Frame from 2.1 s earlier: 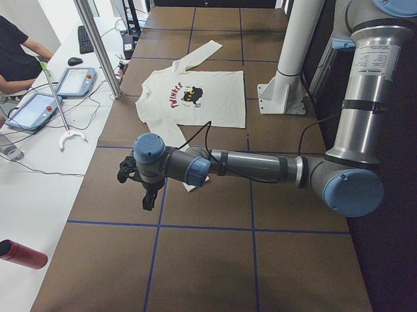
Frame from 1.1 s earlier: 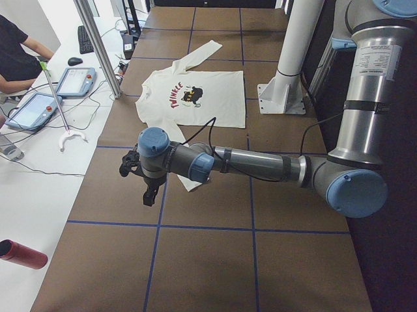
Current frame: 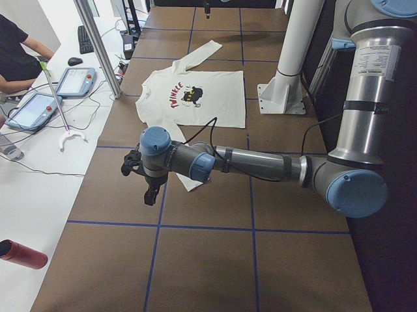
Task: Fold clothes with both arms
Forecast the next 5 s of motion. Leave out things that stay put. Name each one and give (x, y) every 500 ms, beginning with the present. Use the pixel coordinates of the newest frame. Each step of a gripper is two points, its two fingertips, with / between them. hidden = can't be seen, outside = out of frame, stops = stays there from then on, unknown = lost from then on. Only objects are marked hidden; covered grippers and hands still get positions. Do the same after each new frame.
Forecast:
robot's left gripper: (153, 202)/(162, 181) (152, 202)/(162, 182) (151, 201)/(162, 181) (151, 201)/(162, 181) (151, 201)/(162, 181) (151, 200)/(162, 181) (150, 199)/(162, 179) (151, 198)/(162, 178) (150, 197)/(161, 178) (152, 189)/(164, 171) (173, 176)/(178, 158)
robot's right gripper: (208, 17)/(206, 12) (210, 31)/(210, 26) (209, 37)/(211, 32) (210, 41)/(213, 36) (212, 42)/(213, 40) (211, 42)/(211, 41) (201, 43)/(201, 43) (189, 60)/(189, 60) (178, 94)/(178, 94) (183, 111)/(183, 111) (177, 106)/(182, 102)

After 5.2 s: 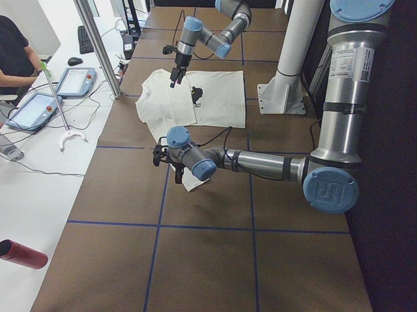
cream long-sleeved shirt: (187, 105) (187, 105) (187, 105) (187, 105) (187, 105) (187, 104) (188, 102) (189, 100) (190, 99) stops
robot's left gripper: (180, 180)/(182, 162) (183, 187)/(184, 172) (187, 188)/(189, 175) (189, 192)/(190, 180) (190, 189)/(190, 185) (191, 179)/(191, 179) (181, 130)/(181, 129) (179, 77)/(179, 77) (186, 64)/(186, 64) (189, 64)/(189, 61) (191, 72)/(191, 62)
robot's right gripper: (172, 89)/(179, 85) (176, 60)/(183, 59) (179, 56)/(185, 54) (179, 55)/(185, 54) (180, 55)/(185, 53) (181, 53)/(186, 52) (181, 43)/(187, 42) (183, 28)/(188, 28) (187, 14)/(192, 15) stops

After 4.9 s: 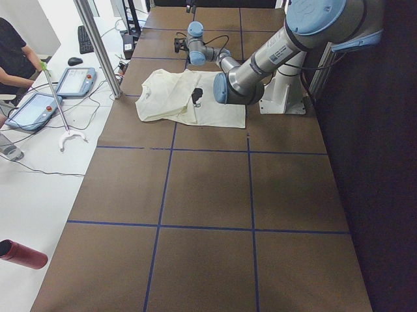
robot's left gripper: (190, 69)/(190, 60) (197, 86)/(198, 71) (204, 93)/(204, 77) (206, 97)/(205, 82) (205, 98)/(203, 83) (205, 101)/(203, 85) (206, 103)/(204, 87) (208, 107)/(206, 92) (229, 115)/(224, 101) (239, 120)/(233, 109) (243, 127)/(238, 118)
robot's right gripper: (188, 14)/(193, 14) (197, 37)/(203, 36) (222, 64)/(228, 60) (238, 73)/(243, 68) (239, 72)/(244, 67) (242, 74)/(244, 71) stops

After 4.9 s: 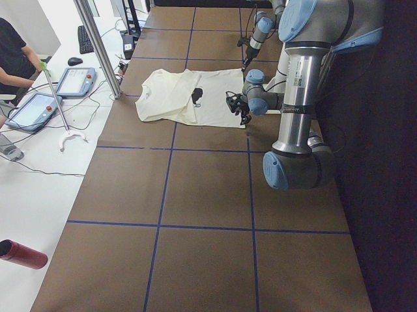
cream long-sleeved shirt: (192, 97) (192, 97) (192, 97) (192, 97) (195, 96) (200, 94) (203, 93) (194, 95) (186, 96) (184, 97) (182, 97)
robot's left gripper: (243, 126)/(238, 117) (244, 129)/(240, 121) (245, 131)/(242, 123) (245, 130)/(243, 126) (244, 122)/(244, 122) (250, 109)/(249, 109) (252, 96)/(252, 96) (222, 95)/(222, 95) (190, 101)/(190, 101) (168, 113)/(168, 112) (161, 119)/(161, 118)
robot's right gripper: (243, 71)/(243, 71) (242, 71)/(242, 71) (242, 70)/(242, 70) (242, 70)/(242, 70) (242, 70)/(242, 70) (249, 65)/(249, 65) (247, 54)/(247, 54) (218, 55)/(218, 55) (194, 59)/(194, 59) (181, 62)/(181, 62) (175, 66)/(176, 66)

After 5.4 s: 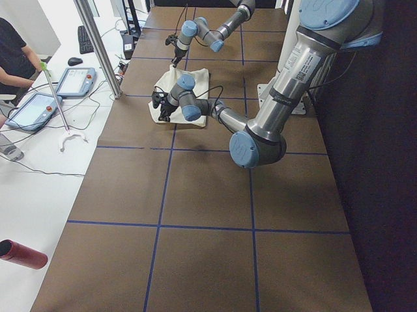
cream long-sleeved shirt: (180, 97) (180, 98) (180, 98) (180, 98) (180, 98) (180, 98) (181, 98) (185, 96) (189, 93) (197, 91) (207, 87)
robot's left gripper: (159, 121)/(159, 121) (159, 120)/(159, 119) (158, 115)/(158, 113) (158, 112)/(158, 110) (159, 111)/(159, 109) (159, 111)/(159, 109) (159, 112)/(159, 109) (159, 113)/(160, 110) (160, 115)/(160, 112) (161, 114)/(161, 112) (172, 107)/(172, 101)
robot's right gripper: (173, 68)/(173, 68) (171, 68)/(172, 68) (172, 66)/(174, 64) (192, 67)/(196, 64) (201, 69)/(205, 66) (204, 72)/(208, 68) (207, 73)/(211, 70) (209, 72)/(209, 72) (211, 69)/(211, 69) (240, 65)/(240, 65) (263, 63)/(264, 62)

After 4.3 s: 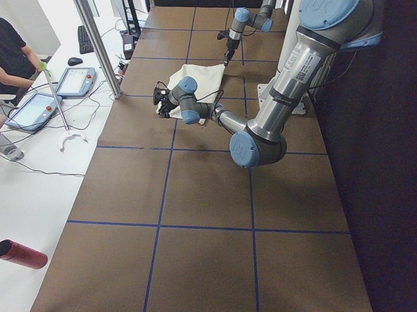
cream long-sleeved shirt: (192, 92) (202, 89) (212, 86) (220, 83) (220, 83) (220, 83) (213, 87) (203, 91) (193, 95) (190, 97) (189, 97)
robot's left gripper: (160, 115)/(160, 112) (164, 113)/(164, 110) (187, 100)/(186, 91) (207, 99)/(204, 90) (221, 109)/(216, 100) (222, 112)/(218, 104) (217, 110)/(216, 109) (191, 109)/(191, 109) (152, 100)/(152, 100) (156, 100)/(155, 93) (163, 103)/(162, 95)
robot's right gripper: (222, 66)/(222, 66) (258, 63)/(258, 63) (258, 63)/(260, 60) (250, 63)/(253, 58) (236, 65)/(241, 61) (230, 63)/(235, 60) (229, 63)/(234, 60) (229, 64)/(234, 61) (226, 65)/(231, 63) (224, 76)/(229, 74) (219, 82)/(225, 79)

